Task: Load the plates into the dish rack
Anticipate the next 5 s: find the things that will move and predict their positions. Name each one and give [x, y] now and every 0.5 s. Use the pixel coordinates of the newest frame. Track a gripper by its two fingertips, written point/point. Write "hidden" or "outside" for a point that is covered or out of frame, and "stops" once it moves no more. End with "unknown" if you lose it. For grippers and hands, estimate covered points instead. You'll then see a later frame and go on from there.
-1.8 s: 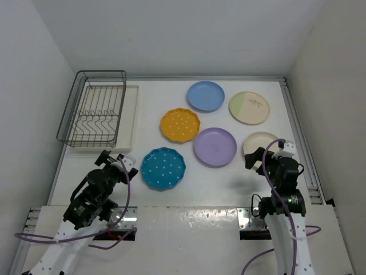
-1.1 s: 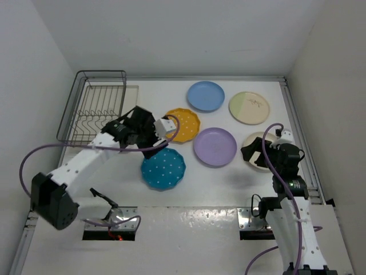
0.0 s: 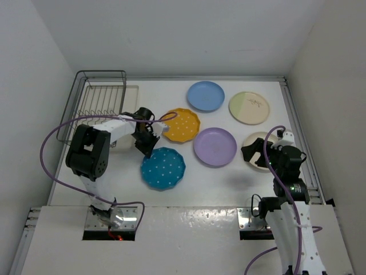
teal polka-dot plate: [163, 168] [162, 141] [142, 105] [104, 84] hidden hidden hidden [70, 116] stops
robot's left gripper: [149, 157]/[149, 157] [148, 134]/[148, 134] [137, 102]/[137, 102] [86, 69]/[86, 69] [46, 83]/[46, 83] [47, 88]/[47, 88] [47, 92]/[47, 92] [56, 102]/[56, 102] [57, 104]/[62, 108] [43, 74]/[59, 81] [162, 98]/[170, 107]
robot's right gripper: [243, 147]/[261, 151] [242, 147]/[260, 151] [242, 145]/[260, 149] [242, 144]/[260, 147] [243, 140]/[261, 144] [243, 140]/[262, 144] [244, 140]/[262, 145] [245, 140]/[263, 144] [244, 140]/[263, 144] [241, 139]/[259, 143] [247, 131]/[265, 140]

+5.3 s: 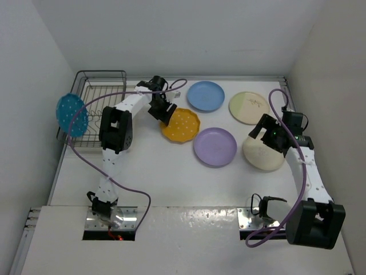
yellow polka-dot plate: [180, 125] [179, 130] [160, 107] [131, 87] [81, 83] [68, 98] [73, 106] [77, 113] stops
robot's left gripper: [160, 120]/[169, 125] [167, 120]/[167, 120] [157, 100]/[157, 100] [127, 68]/[127, 68] [72, 67]/[72, 67] [57, 79]/[57, 79] [61, 88]/[61, 88] [70, 100]/[70, 101] [61, 98]/[73, 104] [67, 81]/[83, 87] [85, 91]/[100, 97]
robot's right gripper: [250, 134]/[268, 144] [249, 139]/[265, 149] [246, 143]/[262, 153] [244, 139]/[259, 148] [242, 133]/[257, 142] [241, 133]/[256, 142] [242, 133]/[257, 143] [243, 134]/[259, 144] [271, 146]/[284, 163] [269, 165]/[278, 179] [274, 165]/[275, 165]

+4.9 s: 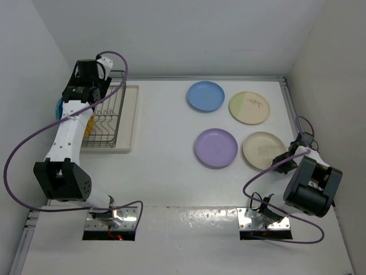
cream plate: [264, 151] [279, 140] [239, 123] [178, 127] [155, 130] [119, 95] [82, 99] [76, 107] [79, 109] hidden hidden
robot's left gripper: [80, 88]/[96, 94] [116, 96]/[130, 105] [150, 106]/[158, 117] [142, 115]/[151, 125] [139, 122]/[140, 122] [112, 100]/[113, 100] [60, 94]/[61, 94] [58, 103]/[58, 103] [65, 105]/[66, 105] [66, 103]/[67, 103] [72, 96]/[73, 97]
robot's right gripper: [273, 167]/[275, 169] [288, 158]/[289, 159] [274, 131]/[275, 131] [194, 125]/[194, 125] [177, 124]/[178, 124] [170, 121]/[187, 116] [192, 119]/[210, 117] [199, 126]/[217, 127] [206, 125]/[224, 126] [210, 114]/[230, 116] [213, 111]/[233, 114]

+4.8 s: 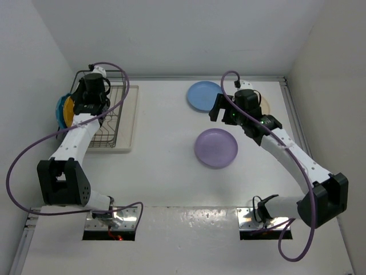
purple plate: [216, 148] [216, 148] [216, 148] [216, 148] [216, 148] [194, 142] [173, 141] [155, 126] [144, 112] hidden [90, 110]
robot's left gripper: [73, 97]/[73, 97] [75, 103]/[75, 103] [76, 112]/[79, 113] [65, 106]/[83, 111] [84, 91]/[104, 99] [117, 112]/[132, 122] [146, 124]/[155, 132] [151, 132]/[151, 132] [98, 86]/[98, 86] [77, 98]/[77, 98] [78, 100]/[78, 100]
robot's right gripper: [211, 112]/[231, 115] [214, 111]/[235, 113] [216, 111]/[237, 114] [225, 125]/[245, 129] [233, 150]/[244, 154] [218, 142]/[219, 142] [190, 135]/[190, 135] [185, 135]/[191, 133] [190, 130]/[209, 126] [190, 123]/[209, 120] [190, 124]/[209, 121]

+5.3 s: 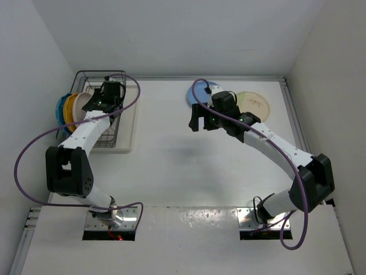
light blue plate: [206, 96] [206, 96] [206, 96] [206, 96] [206, 96] [204, 95] [195, 99] [184, 114] [172, 128] [141, 118] [107, 106]
robot's left gripper: [84, 109]/[84, 109] [76, 112]/[87, 117] [73, 95]/[91, 102] [84, 88]/[104, 97] [93, 96]/[111, 105] [93, 98]/[110, 107] [104, 99]/[121, 108] [143, 110]/[154, 118] [152, 120]/[158, 125] [136, 104]/[137, 104] [83, 92]/[84, 92]
robot's right gripper: [190, 124]/[209, 121] [198, 120]/[218, 120] [228, 110]/[247, 117] [245, 111]/[261, 122] [221, 93]/[229, 97] [216, 101]/[220, 104] [215, 103]/[215, 103] [197, 111]/[198, 111] [191, 124]/[192, 124] [183, 122]/[198, 122] [192, 129]/[209, 129]

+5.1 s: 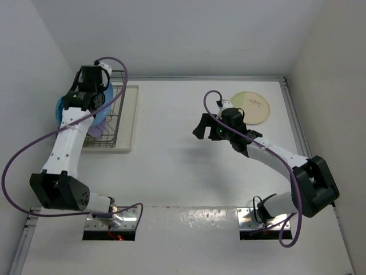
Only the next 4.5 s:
light blue plate: [100, 103] hidden [98, 111] [99, 113] stops
green and cream plate with sprig motif: [249, 108] [249, 108] [249, 108] [249, 108] [249, 108] [249, 108] [249, 104] [244, 107] [235, 117] [228, 127]
robot's left gripper: [82, 98]/[83, 98] [79, 101]/[80, 101] [85, 108]/[86, 108] [81, 118]/[90, 120] [69, 102]/[90, 107] [69, 98]/[91, 105] [67, 98]/[89, 104] [79, 94]/[100, 102] [132, 100]/[146, 112] [170, 128]/[179, 138]
robot's right gripper: [194, 131]/[211, 131] [202, 131]/[218, 132] [204, 130]/[221, 132] [207, 128]/[224, 131] [249, 115]/[265, 126] [265, 111]/[273, 119] [268, 113]/[270, 115] [261, 118]/[261, 118] [249, 130]/[249, 130] [241, 141]/[241, 141]

